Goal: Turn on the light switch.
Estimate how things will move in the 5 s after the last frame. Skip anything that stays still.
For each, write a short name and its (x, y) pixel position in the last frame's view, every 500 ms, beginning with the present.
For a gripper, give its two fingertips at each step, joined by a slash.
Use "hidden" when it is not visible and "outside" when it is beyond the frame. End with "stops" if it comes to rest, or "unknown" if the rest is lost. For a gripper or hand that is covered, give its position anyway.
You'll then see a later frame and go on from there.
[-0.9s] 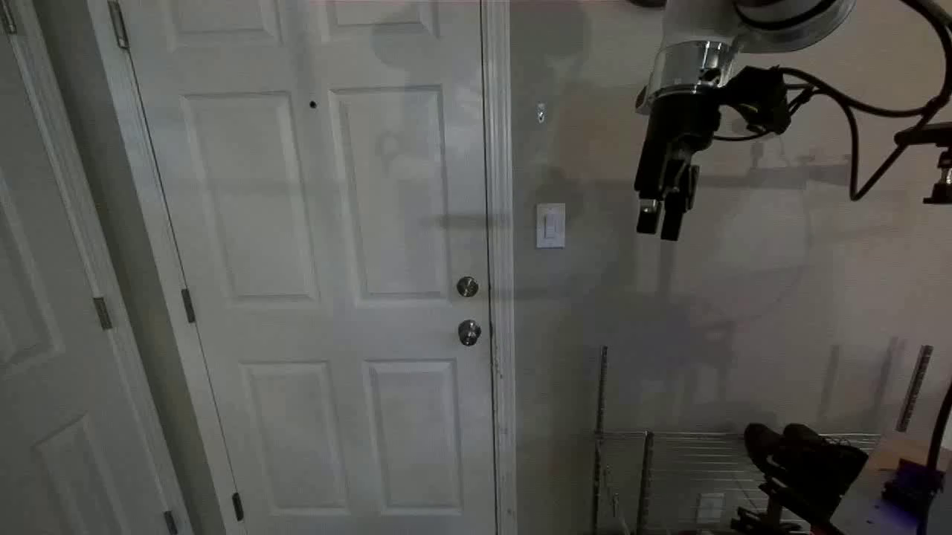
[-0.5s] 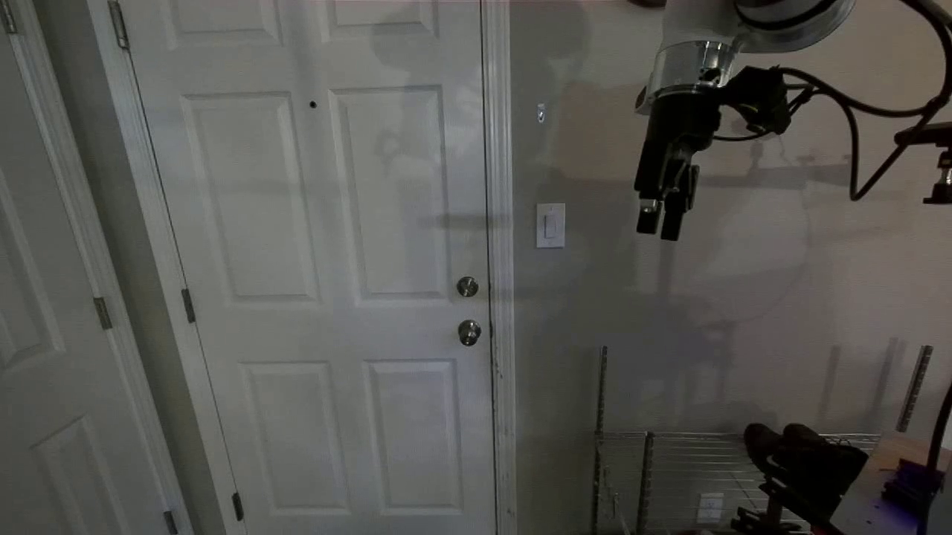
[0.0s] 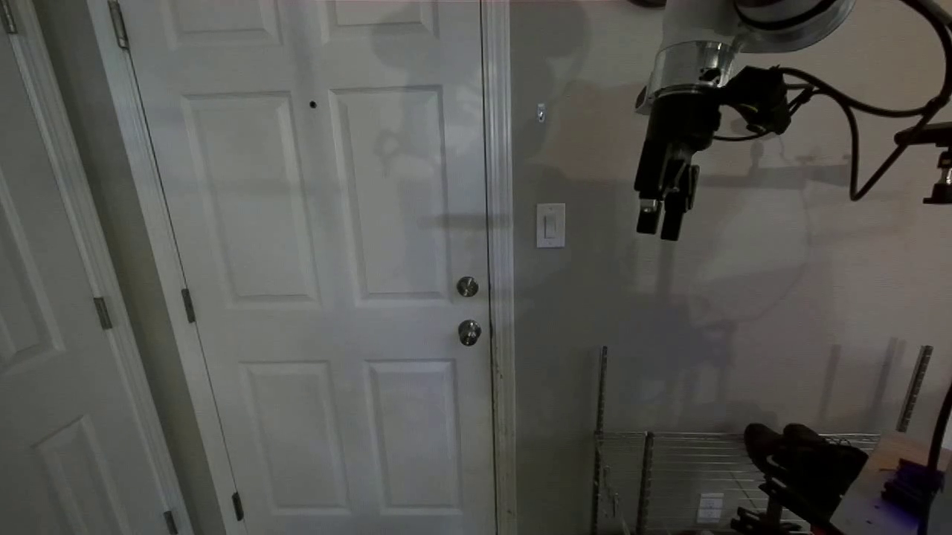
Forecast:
gripper: (669, 240)/(646, 234) (669, 240)/(646, 234) (669, 248)/(641, 245) (636, 241)/(600, 239) (593, 250)/(573, 250) (566, 245)/(565, 245) (569, 236)/(567, 236) (575, 236)/(574, 236) (579, 238)/(577, 238) (569, 226)/(567, 226) (556, 225)/(554, 225)

